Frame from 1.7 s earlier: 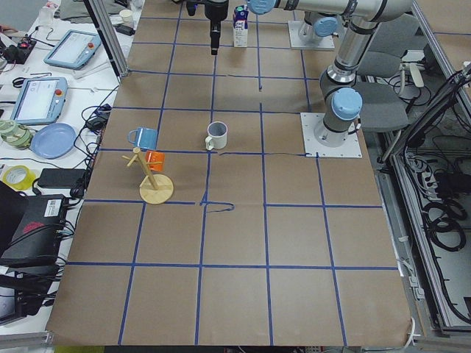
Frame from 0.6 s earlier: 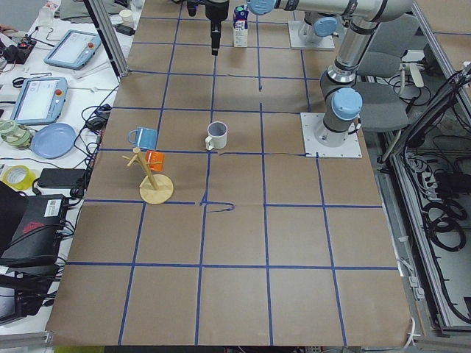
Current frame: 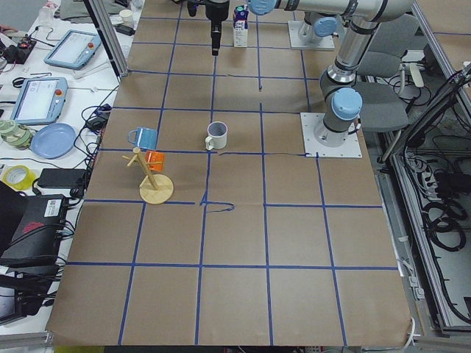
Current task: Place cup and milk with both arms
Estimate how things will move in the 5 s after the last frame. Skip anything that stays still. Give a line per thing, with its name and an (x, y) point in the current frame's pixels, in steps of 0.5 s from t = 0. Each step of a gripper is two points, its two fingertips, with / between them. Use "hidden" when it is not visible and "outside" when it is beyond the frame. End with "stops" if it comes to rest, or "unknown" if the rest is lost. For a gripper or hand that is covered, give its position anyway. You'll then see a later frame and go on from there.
right gripper: (215, 56)/(215, 51) (215, 56)/(215, 51) (216, 56)/(216, 51) (215, 55)/(215, 51) (215, 56)/(215, 51) (215, 56)/(215, 51) (216, 56)/(216, 51) (216, 56)/(216, 52) (216, 57)/(216, 53) (214, 82)/(215, 78) (213, 122)/(213, 116)

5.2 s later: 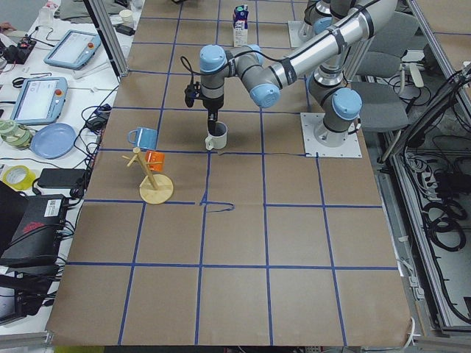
white mug: (216, 135) (216, 135) (216, 134) (216, 134) (206, 100) (196, 78) (188, 63) (188, 64) stops
right gripper: (212, 134)/(213, 128) (213, 135)/(213, 130) (213, 137)/(214, 132) (214, 138)/(215, 134) (206, 104)/(206, 100) (197, 81)/(196, 78) (190, 65)/(187, 61) (187, 69)/(186, 65) (185, 73)/(184, 68) (184, 75)/(184, 69) (195, 58)/(195, 54)

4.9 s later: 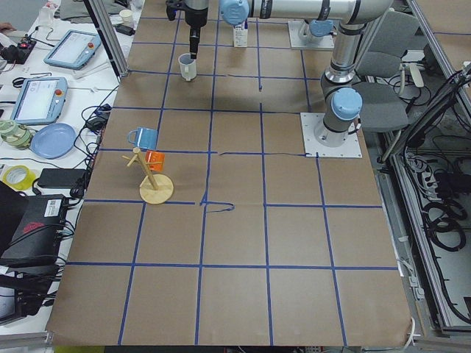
blue and white milk carton: (241, 26) (241, 26) (241, 26) (228, 28) (213, 31) (197, 34) (192, 40) (192, 45) stops
right gripper: (194, 59)/(194, 54) (201, 56)/(201, 51) (208, 53)/(208, 49) stops
left gripper: outside outside (239, 16)/(239, 11) (227, 18)/(227, 14) (212, 21)/(212, 17) (197, 24)/(197, 20) (191, 31)/(191, 26) (190, 33)/(190, 28) (189, 31)/(189, 25) outside outside

